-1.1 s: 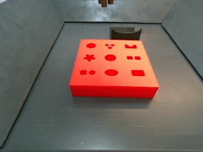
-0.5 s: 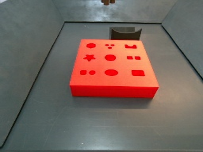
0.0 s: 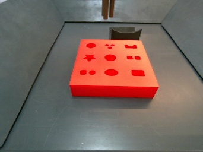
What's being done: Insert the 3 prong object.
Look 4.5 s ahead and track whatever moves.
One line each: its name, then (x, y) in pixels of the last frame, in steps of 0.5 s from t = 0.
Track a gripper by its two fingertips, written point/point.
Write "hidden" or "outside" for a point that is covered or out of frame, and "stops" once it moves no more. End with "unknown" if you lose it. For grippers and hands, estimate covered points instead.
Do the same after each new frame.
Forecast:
brown three-prong peg: (108, 6) (109, 11) (110, 16) (111, 22) (112, 27) (114, 30) (114, 30) (112, 32) (110, 39) (109, 42)
gripper: outside (116, 8)/(103, 7) (116, 10)/(104, 11) (119, 19)/(108, 21) (118, 25)/(107, 26) (120, 29)/(109, 30) (119, 29)/(108, 30) (117, 32)/(106, 32) (116, 40)/(105, 41) (114, 45)/(104, 45)

